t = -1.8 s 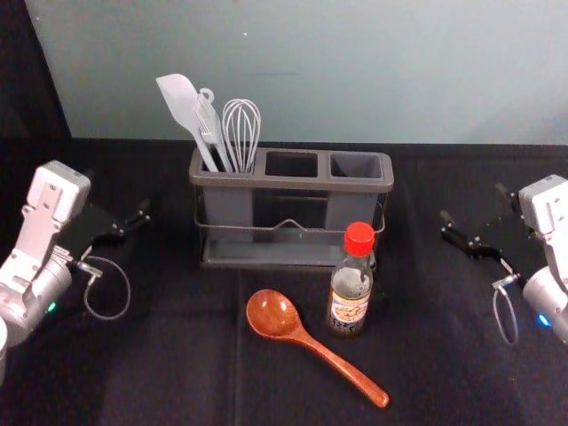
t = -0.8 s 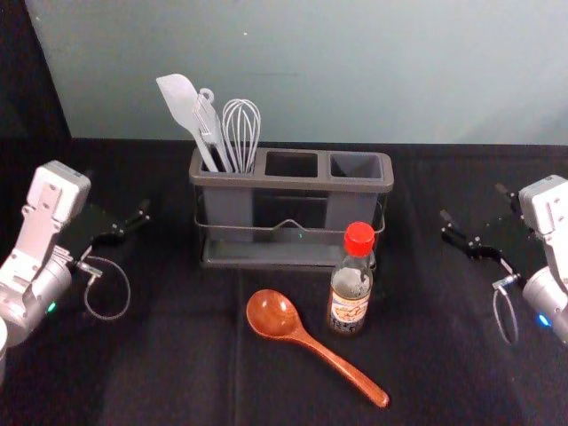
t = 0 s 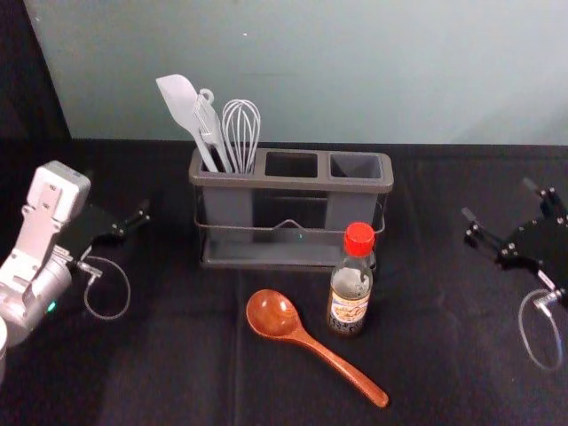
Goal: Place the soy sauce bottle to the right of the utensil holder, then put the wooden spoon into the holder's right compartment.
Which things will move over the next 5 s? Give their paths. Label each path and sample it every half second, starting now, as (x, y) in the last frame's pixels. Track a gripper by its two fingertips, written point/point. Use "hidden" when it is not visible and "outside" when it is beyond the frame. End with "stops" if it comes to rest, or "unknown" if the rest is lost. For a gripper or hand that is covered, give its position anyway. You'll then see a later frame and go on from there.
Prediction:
soy sauce bottle with red cap: (351, 282) (351, 282) (351, 282) (351, 282) (351, 282) (351, 282) (353, 279) (385, 268) (426, 254) (446, 242) (436, 231)
robot's right gripper: (464, 215)/(520, 185) (444, 257)/(492, 222) (389, 287)/(428, 242) (349, 272)/(387, 227) (332, 253)/(370, 211) (331, 252)/(369, 211) (337, 243)/(361, 217) (343, 239)/(358, 222) (383, 223)/(400, 206) (463, 198)/(482, 184) (444, 182)/(462, 169)

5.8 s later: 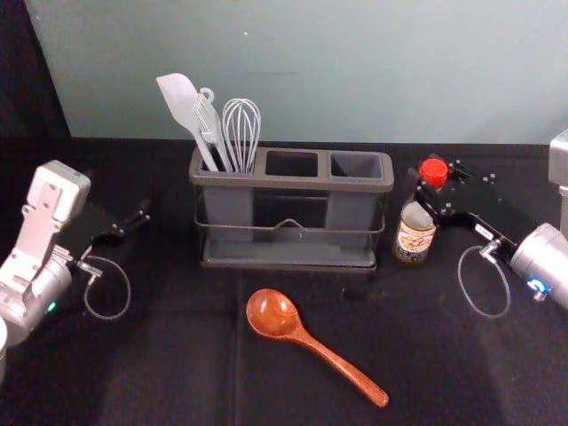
robot's right gripper: (411, 176)/(428, 164) (413, 177)/(430, 165) (410, 178)/(433, 163) (400, 186)/(444, 157) (403, 184)/(448, 154) (429, 167)/(482, 132) (388, 204)/(433, 154) (302, 288)/(337, 234) (276, 304)/(309, 255) (265, 324)/(296, 277) (258, 335)/(288, 290)

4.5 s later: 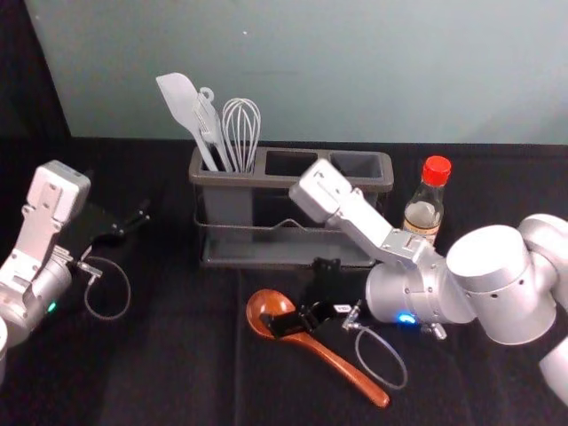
wooden spoon: (312, 343) (312, 343) (312, 343) (312, 343) (312, 344) (312, 344) (311, 344) (311, 337) (311, 301) (314, 238) (324, 171)
robot's right gripper: (265, 324)/(296, 277) (258, 335)/(288, 290) (255, 337)/(286, 294) (253, 340)/(283, 296) (252, 342)/(283, 297) (253, 340)/(282, 298) (254, 337)/(280, 300) (254, 337)/(280, 300) (252, 288)/(282, 251) (264, 203)/(302, 166) (282, 122)/(328, 88)

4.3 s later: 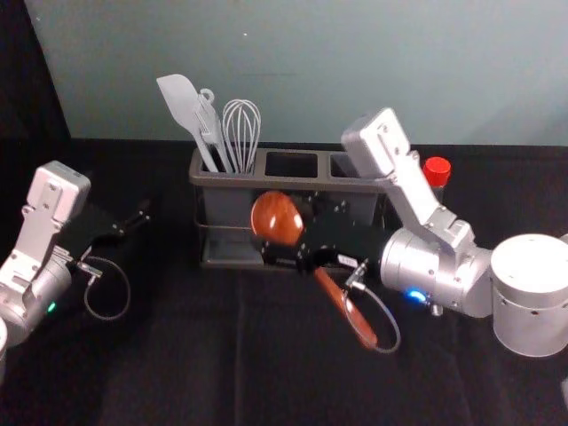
wooden spoon: (311, 264) (320, 198) (329, 131) (333, 98) (334, 88) (334, 77) (343, 90) (347, 106) (347, 122) (347, 132) (347, 144)
robot's right gripper: (256, 240)/(290, 203) (277, 153)/(320, 117) (287, 86)/(333, 53) (290, 45)/(335, 12) (291, 32)/outside (292, 41)/(335, 8) (304, 57)/(346, 26) (312, 76)/(351, 45) (315, 89)/(353, 59) (317, 98)/(354, 68) (319, 112)/(355, 82)

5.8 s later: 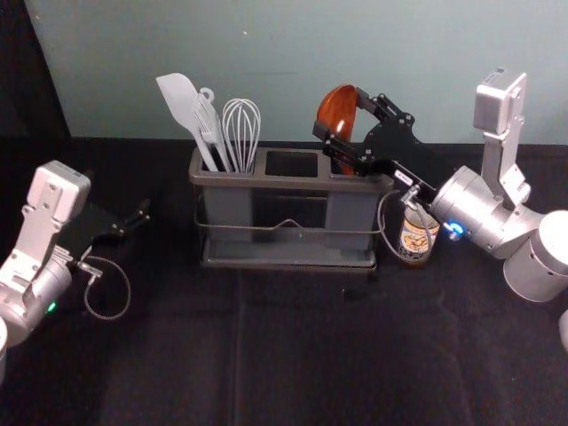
wooden spoon: (344, 160) (344, 162) (344, 163) (343, 170) stops
robot's right gripper: (317, 128)/(352, 99) (316, 133)/(351, 103) (317, 133)/(352, 104) (314, 136)/(356, 101) (314, 136)/(356, 101) (315, 127)/(359, 89) (327, 114)/(380, 76) (359, 138)/(420, 105) (405, 193)/(473, 170) (419, 235)/(482, 219) (408, 254)/(465, 239)

